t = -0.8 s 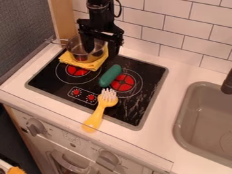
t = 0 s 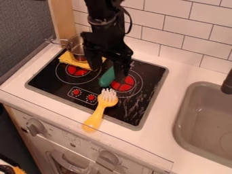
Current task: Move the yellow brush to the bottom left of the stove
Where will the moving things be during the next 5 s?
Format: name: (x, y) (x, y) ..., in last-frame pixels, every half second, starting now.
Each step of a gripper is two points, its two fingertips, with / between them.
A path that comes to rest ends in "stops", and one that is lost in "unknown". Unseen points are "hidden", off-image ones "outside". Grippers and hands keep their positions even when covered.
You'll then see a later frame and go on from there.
yellow brush: (101, 109) (101, 109) (101, 109) (101, 108) (103, 104) (112, 102) (111, 102) (110, 102) (108, 102) (98, 90) (88, 77)
black gripper: (95, 70)/(119, 80) (91, 89)/(114, 101) (88, 109)/(109, 122) (89, 117)/(104, 129) (92, 114)/(103, 122) (109, 79)/(117, 82) (111, 84)/(122, 90) (113, 89)/(127, 98) (115, 94)/(132, 106) (107, 82)/(123, 92) (100, 69)/(114, 78)

